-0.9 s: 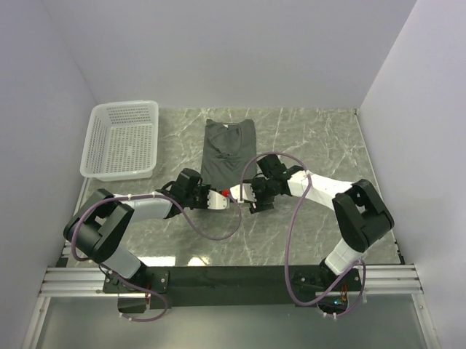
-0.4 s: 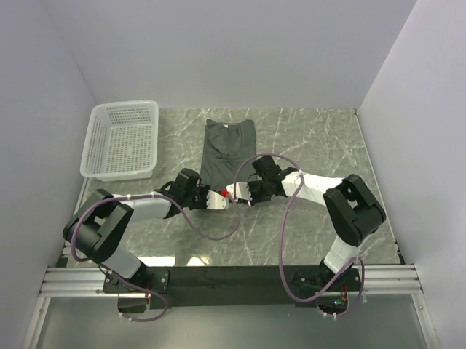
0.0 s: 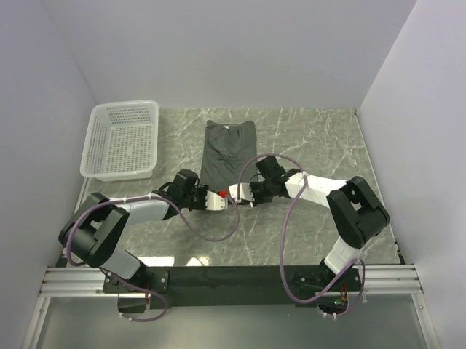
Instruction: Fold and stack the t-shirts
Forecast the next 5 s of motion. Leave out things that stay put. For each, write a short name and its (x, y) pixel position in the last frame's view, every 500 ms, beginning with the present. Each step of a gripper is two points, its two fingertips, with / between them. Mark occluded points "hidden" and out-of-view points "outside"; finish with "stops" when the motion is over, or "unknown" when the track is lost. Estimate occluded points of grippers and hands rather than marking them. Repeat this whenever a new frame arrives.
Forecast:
dark grey t-shirt: (229, 160) (231, 165) (234, 174) (234, 170) (235, 164) (235, 154) stops
robot's left gripper: (208, 197)/(208, 197) (209, 198)/(209, 198) (214, 204)/(214, 204) (212, 180)/(212, 180) (216, 154)/(216, 154) (216, 133)/(216, 133) (215, 129)/(215, 129) (203, 108)/(217, 122) (206, 119)/(217, 122) (211, 132)/(217, 132) (203, 124)/(214, 122)
robot's right gripper: (253, 199)/(253, 199) (255, 197)/(255, 197) (259, 204)/(259, 204) (255, 176)/(255, 176) (255, 154)/(255, 154) (254, 131)/(254, 131) (254, 126)/(254, 126) (251, 124)/(261, 120) (245, 143)/(245, 143) (246, 150)/(246, 150) (253, 154)/(255, 154)

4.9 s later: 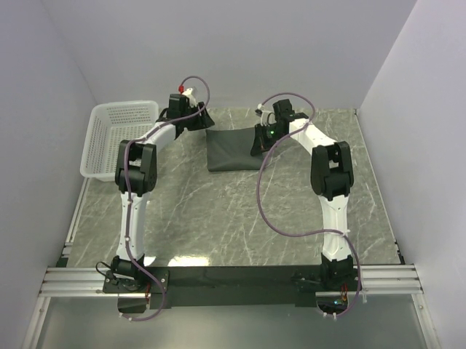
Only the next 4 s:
dark grey t-shirt: (235, 151) (235, 151) (235, 151) (242, 150) (291, 148) (321, 148) stops
robot's left gripper: (204, 125)/(214, 124) (186, 95)/(202, 96) (162, 138)/(180, 142) (158, 166)/(175, 169) (161, 173)/(177, 176) (164, 177)/(180, 180) (157, 174)/(178, 175) (134, 176)/(160, 171) (131, 177)/(157, 172)
robot's right gripper: (251, 154)/(252, 154) (255, 147)/(268, 146) (249, 151)/(258, 154) (261, 156)/(261, 156) (306, 153)/(306, 153) (338, 153)/(351, 154) (343, 148)/(363, 143) (344, 167)/(373, 167) (358, 165)/(385, 178)

